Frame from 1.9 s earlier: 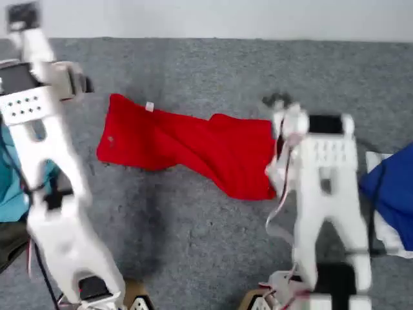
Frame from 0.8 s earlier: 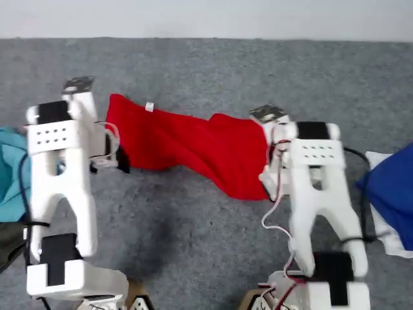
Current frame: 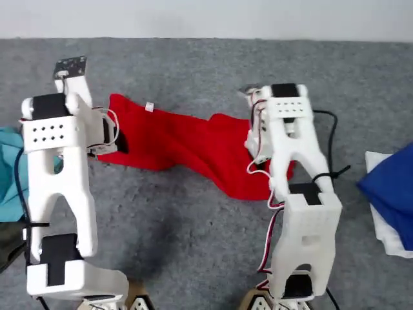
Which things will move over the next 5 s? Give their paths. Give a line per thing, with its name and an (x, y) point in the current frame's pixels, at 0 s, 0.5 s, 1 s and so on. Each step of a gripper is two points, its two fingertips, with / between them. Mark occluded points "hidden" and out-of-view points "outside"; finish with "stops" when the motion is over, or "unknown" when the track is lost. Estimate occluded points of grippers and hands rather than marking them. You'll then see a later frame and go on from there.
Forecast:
red shirt: (197, 146) (197, 147) (199, 147) (218, 147) (234, 148) (239, 148) (239, 148) (236, 152) (213, 168) (203, 174) (197, 176)
left gripper: (128, 153)/(94, 157) (128, 165)/(94, 168) (128, 165)/(94, 169) (131, 181)/(98, 182) (138, 183)/(102, 189) (160, 164)/(120, 174) (169, 164)/(139, 167) (158, 168)/(149, 167) (127, 196)/(121, 195) (115, 197)/(101, 197) (109, 190)/(86, 190)
right gripper: (256, 167)/(277, 167) (260, 174)/(271, 174) (270, 169)/(276, 169) (283, 169)/(289, 170) (295, 164)/(301, 165) (298, 161)/(304, 162) (298, 163)/(305, 164) (298, 163)/(305, 164) (296, 162)/(307, 164) (274, 164)/(287, 164) (247, 167)/(262, 165)

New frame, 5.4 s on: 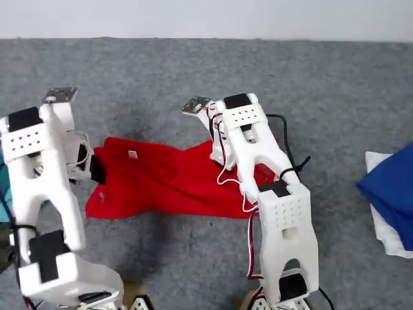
left gripper: (105, 185)/(74, 184) (110, 203)/(81, 201) (110, 203)/(81, 201) (110, 203)/(81, 201) (111, 204)/(81, 202) (113, 210)/(83, 209) (114, 214)/(85, 212) stops
right gripper: (226, 169)/(242, 165) (243, 152)/(257, 151) (239, 153)/(253, 151) (230, 158)/(242, 155) (233, 153)/(245, 151) (228, 146)/(242, 145) (221, 149)/(235, 147) (221, 152)/(232, 150) (229, 148)/(235, 147) (245, 142)/(251, 142) (262, 136)/(268, 136)

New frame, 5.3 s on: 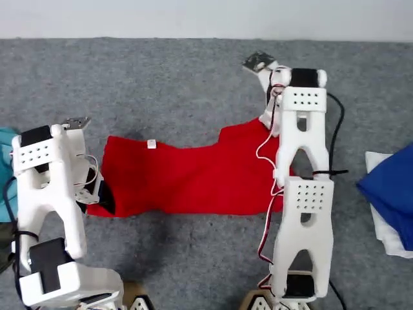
red shirt: (198, 173) (198, 174) (198, 175) (197, 176) (196, 176) (194, 179) (193, 182) stops
right gripper: (272, 132)/(277, 133) (270, 143)/(275, 143) (267, 151)/(273, 151) (263, 154)/(269, 154) (259, 158)/(265, 157) (260, 183)/(266, 182) (263, 208)/(272, 206) (258, 198)/(270, 196) (250, 180)/(264, 178) (241, 161)/(253, 159) (243, 155)/(250, 154)

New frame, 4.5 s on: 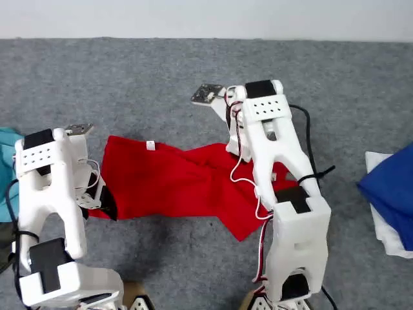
left gripper: (116, 220)/(87, 219) (116, 220)/(87, 219) (116, 220)/(87, 219) (116, 220)/(87, 219) (116, 220)/(87, 219) (115, 227)/(88, 225) (112, 227)/(88, 226) (111, 219)/(84, 218) (110, 180)/(73, 184) (131, 172)/(96, 172) (124, 179)/(109, 178)
right gripper: (241, 161)/(253, 159) (243, 155)/(250, 154) (226, 182)/(232, 180) (225, 206)/(232, 203) (232, 204)/(245, 200) (250, 183)/(263, 181) (222, 211)/(234, 207) (223, 233)/(235, 228) (255, 220)/(266, 217) (287, 214)/(296, 215) (313, 212)/(321, 215)

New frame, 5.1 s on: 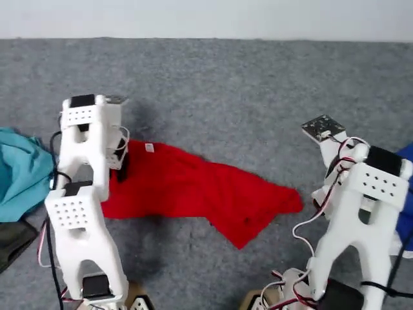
red shirt: (194, 189) (194, 187) (224, 193) (241, 195) stops
left gripper: (121, 181)/(112, 180) (124, 161)/(118, 161) (210, 194)/(204, 191) (268, 204)/(263, 200) (270, 181)/(254, 175) (197, 184)/(186, 182) (146, 201)/(139, 199) (137, 204)/(131, 202) (137, 204)/(131, 202) (137, 206)/(131, 204) (137, 208)/(130, 206)
right gripper: (318, 211)/(326, 215) (326, 212)/(334, 216) (343, 218)/(350, 222) (357, 226)/(364, 232) (346, 229)/(353, 235) (280, 222)/(288, 221) (249, 229)/(257, 226) (267, 240)/(274, 239) (286, 236)/(294, 236) (285, 220)/(296, 221) (277, 213)/(292, 214)

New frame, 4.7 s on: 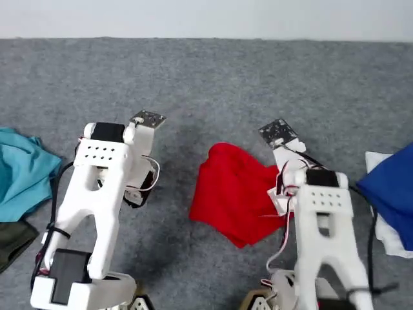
red shirt: (244, 196) (244, 197) (243, 195) (290, 161) (395, 147) (409, 187) (409, 189) hidden (409, 189) stops
teal garment: (19, 174) (19, 174) (19, 174) (19, 174) (19, 174) (19, 174) (19, 174) (19, 174) (19, 174) (31, 171) (42, 168)
left gripper: (137, 207)/(130, 205) (136, 209)/(130, 207) (136, 210)/(130, 207) (136, 210)/(130, 207) (136, 210)/(130, 207) (134, 223)/(128, 220) (134, 223)/(128, 220) (89, 180)/(75, 181) (9, 194)/(0, 208) (51, 182)/(42, 191) (92, 170)/(85, 174)
right gripper: (281, 213)/(294, 214) (275, 214)/(290, 214) (277, 205)/(287, 206) (316, 169)/(322, 171) (408, 165)/(412, 170) outside outside (357, 183)/(365, 188) (297, 185)/(305, 188) (303, 189)/(312, 192) (310, 192)/(318, 195)

